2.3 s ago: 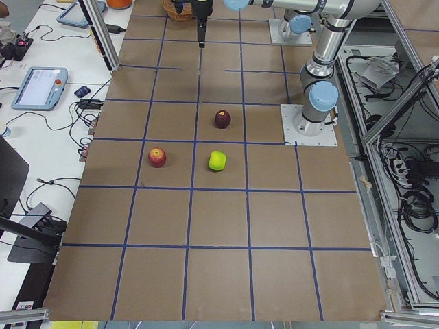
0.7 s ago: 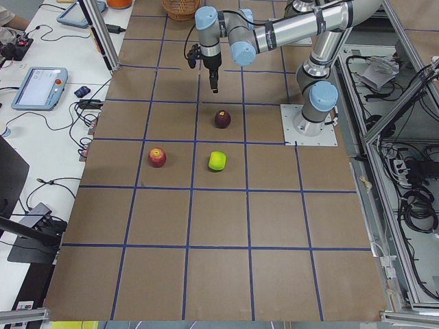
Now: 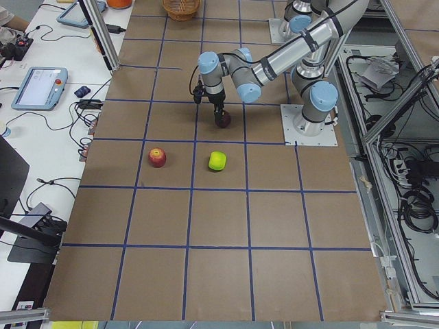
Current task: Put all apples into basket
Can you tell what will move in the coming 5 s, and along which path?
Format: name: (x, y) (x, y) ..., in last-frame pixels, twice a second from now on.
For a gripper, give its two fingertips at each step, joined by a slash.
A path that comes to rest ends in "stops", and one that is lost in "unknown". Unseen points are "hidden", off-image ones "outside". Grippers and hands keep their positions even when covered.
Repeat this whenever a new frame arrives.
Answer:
dark red apple: (222, 119) (222, 119) (219, 114) (211, 97) (206, 86) (201, 75) (197, 65) stops
robot's left gripper: (221, 122)/(222, 108) (223, 124)/(223, 111) (221, 122)/(221, 111) (214, 96)/(209, 87) (206, 71)/(200, 63) (202, 67)/(195, 60) (202, 66)/(194, 55) (197, 81)/(194, 68) (205, 121)/(208, 106) (217, 162)/(222, 145) (220, 167)/(225, 150)
robot's right gripper: outside outside outside outside outside outside outside outside (201, 18)/(206, 9) (198, 36)/(204, 28) (197, 52)/(204, 43)

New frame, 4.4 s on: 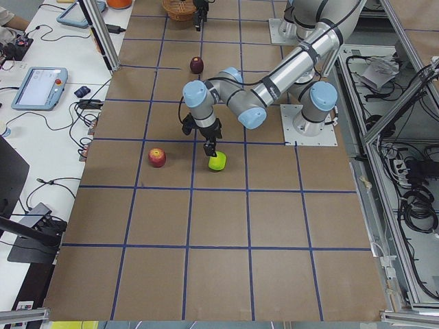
green apple: (217, 161) (215, 158) (212, 154) (210, 151) (205, 123) (203, 100) (202, 87) (201, 74) (201, 66) stops
robot's left gripper: (215, 155)/(220, 138) (220, 167)/(225, 150) (217, 170)/(223, 154) (212, 162)/(216, 148) (209, 129)/(208, 116) (208, 106)/(205, 95) (206, 90)/(201, 80) (209, 73)/(202, 64) (209, 70)/(202, 60) (204, 64)/(196, 53) (199, 76)/(195, 64)
robot's right gripper: (199, 32)/(205, 23) (197, 49)/(204, 40) (196, 59)/(203, 51) (196, 66)/(203, 58) (196, 71)/(202, 63) (194, 69)/(200, 62) (188, 32)/(195, 25) outside outside outside outside

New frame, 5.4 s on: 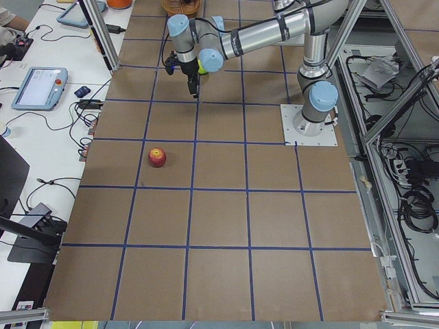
red-yellow apple: (157, 157) (157, 157) (157, 157) (157, 158) (157, 158) (160, 145) (162, 131) (168, 110) (180, 86) (190, 72) (192, 69)
robot's left gripper: (197, 98)/(197, 85) (186, 133)/(190, 118) (168, 148)/(175, 134) (153, 159)/(162, 144) (157, 169)/(164, 154) (156, 168)/(162, 156) (161, 149)/(165, 137) (175, 118)/(176, 107) (184, 94)/(182, 84) (197, 76)/(193, 67) (201, 71)/(197, 62)
robot's right gripper: outside outside (187, 23)/(192, 15) (189, 42)/(198, 35) (192, 58)/(203, 52) (195, 63)/(205, 58) (197, 67)/(207, 61) (198, 69)/(207, 63) (194, 59)/(202, 54) (189, 24)/(196, 19) outside

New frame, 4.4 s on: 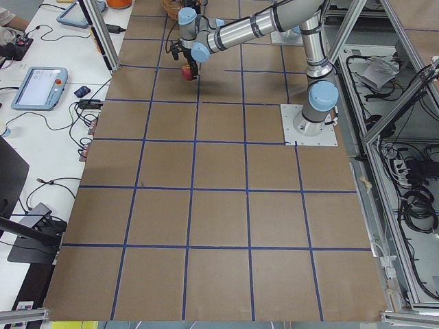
red-yellow apple: (189, 73) (192, 70) (194, 67) stops
robot's left gripper: (195, 80)/(192, 71) (200, 71)/(196, 63) (200, 65)/(196, 55) (202, 46)/(200, 35) (203, 38)/(203, 26) (201, 42)/(203, 29) (200, 48)/(203, 34) (199, 51)/(202, 37) stops
robot's right gripper: (189, 32)/(197, 28) (189, 4)/outside outside outside (183, 3)/outside outside (179, 1)/outside (181, 24)/(186, 16) (183, 49)/(188, 41) (186, 63)/(191, 55) (192, 69)/(196, 60)

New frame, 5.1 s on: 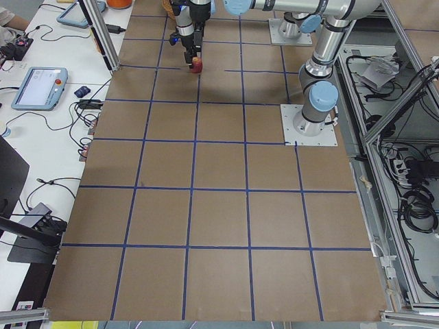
red-yellow apple: (195, 65) (192, 50) (188, 34) hidden hidden (183, 7) hidden hidden hidden hidden hidden
robot's left gripper: (199, 52)/(201, 38) (199, 52)/(201, 38) (198, 52)/(201, 37) (198, 52)/(200, 37) (198, 51)/(200, 36) (199, 51)/(201, 36) (205, 50)/(204, 36) stops
robot's right gripper: (193, 70)/(197, 61) (194, 70)/(198, 63) (188, 47)/(192, 41) (185, 10)/(189, 3) outside (183, 5)/outside (183, 10)/(185, 3) (184, 8)/outside outside outside outside

